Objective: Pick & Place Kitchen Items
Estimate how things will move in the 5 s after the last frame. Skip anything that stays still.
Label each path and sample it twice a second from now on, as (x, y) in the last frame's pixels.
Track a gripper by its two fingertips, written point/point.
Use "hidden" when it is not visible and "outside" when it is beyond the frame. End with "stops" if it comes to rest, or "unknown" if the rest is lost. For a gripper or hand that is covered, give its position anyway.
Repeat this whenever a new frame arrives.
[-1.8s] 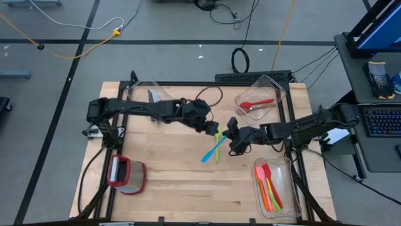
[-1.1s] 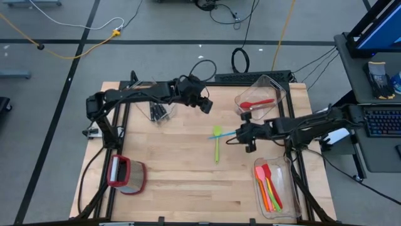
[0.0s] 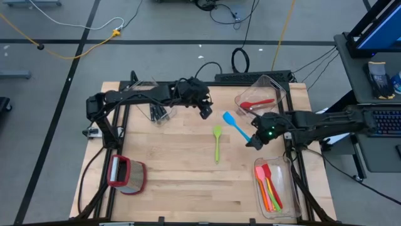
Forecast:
blue spatula: (238, 128) (247, 135) (253, 149) (268, 170) (274, 180) (275, 183) (273, 181) (271, 179) (268, 181) (268, 189) (268, 189)
robot's left gripper: (208, 97)/(212, 103) (210, 109)/(213, 116) (195, 114)/(196, 121) (181, 118)/(183, 124) (180, 116)/(182, 121) (180, 113)/(183, 118) (181, 116)/(183, 122) (181, 119)/(183, 125) (181, 119)/(183, 125) (181, 119)/(183, 125) (183, 124)/(184, 130)
robot's right gripper: (245, 145)/(246, 145) (255, 153)/(255, 152) (263, 167)/(263, 167) (279, 188)/(280, 188) (294, 203)/(295, 203) (295, 211)/(295, 211) (289, 201)/(290, 201) (285, 197)/(285, 196) (282, 201)/(283, 200) (281, 202)/(284, 200) (280, 202)/(280, 202)

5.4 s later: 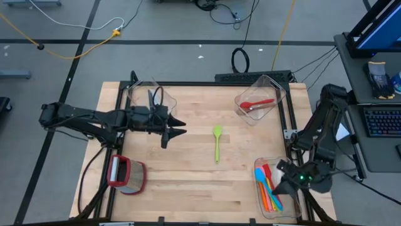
green spoon: (217, 144) (217, 144) (217, 144) (217, 144) (217, 144) (217, 144) (217, 144) (215, 142) (214, 135) (231, 121) (245, 111)
robot's left gripper: (186, 124)/(187, 131) (196, 127)/(198, 133) (216, 133)/(220, 138) (217, 139)/(223, 141) (215, 138)/(221, 139) (214, 136)/(220, 137) (210, 138)/(216, 140) (208, 139)/(210, 139) (211, 134)/(211, 135) (233, 117)/(234, 117) (248, 105)/(248, 105)
robot's right gripper: (273, 195)/(273, 195) (269, 172)/(269, 172) (276, 157)/(276, 157) (282, 147)/(282, 147) (281, 150)/(281, 150) (281, 150)/(281, 150) (281, 149)/(281, 149) (281, 149)/(281, 149) (279, 143)/(279, 143) (278, 135)/(278, 135) (277, 134)/(277, 129)

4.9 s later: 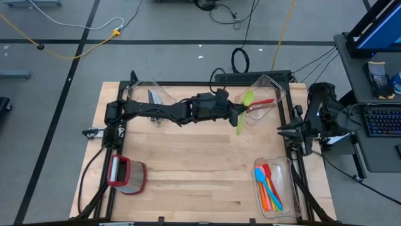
green spoon: (244, 112) (248, 107) (249, 110) (250, 114) (251, 114) (250, 114) (250, 113) (253, 107) (257, 102) (258, 94) (259, 87)
robot's left gripper: (247, 107)/(247, 107) (250, 103)/(250, 103) (252, 106)/(252, 106) (253, 110)/(253, 110) (253, 111)/(253, 111) (253, 112)/(253, 112) (252, 109)/(252, 110) (248, 108)/(251, 113) (241, 112)/(245, 118) (238, 114)/(243, 120) (240, 121)/(243, 129)
robot's right gripper: (278, 133)/(277, 130) (276, 129)/(276, 119) (270, 132)/(271, 122) (254, 132)/(256, 122) (242, 129)/(245, 120) (238, 124)/(240, 118) (239, 121)/(240, 120) (243, 117)/(243, 116) (253, 108)/(254, 107) (261, 97)/(262, 96) (270, 88)/(270, 87)

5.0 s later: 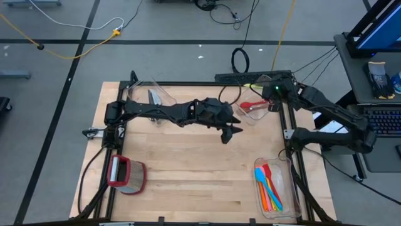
green spoon: (259, 87) (264, 93) (266, 97) (264, 98) (261, 99) (258, 99) stops
robot's left gripper: (240, 121)/(243, 129) (236, 122)/(237, 131) (215, 116)/(216, 125) (200, 110)/(201, 119) (187, 107)/(188, 116) (186, 106)/(186, 115) (185, 108)/(185, 116) (185, 110)/(184, 119) (176, 109)/(175, 117) (169, 115)/(170, 123) (162, 118)/(162, 126)
robot's right gripper: (270, 88)/(270, 87) (271, 91)/(270, 90) (270, 93)/(270, 92) (272, 93)/(271, 92) (269, 98)/(269, 97) (267, 99)/(267, 97) (266, 99)/(265, 95) (270, 93)/(269, 89) (265, 99)/(265, 99) (255, 104)/(255, 104) (254, 108)/(254, 108)

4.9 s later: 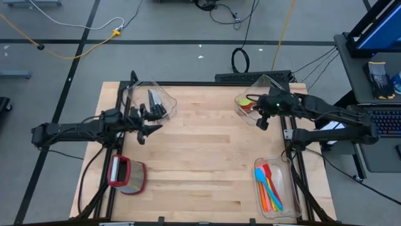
robot's left gripper: (163, 118)/(163, 126) (161, 120)/(161, 128) (161, 120)/(161, 128) (161, 120)/(161, 128) (161, 121)/(161, 129) (162, 125)/(161, 133) stops
robot's right gripper: (253, 108)/(253, 108) (260, 114)/(260, 114) (259, 123)/(259, 123) (262, 124)/(262, 124) (256, 125)/(256, 125) (255, 122)/(255, 122) stops

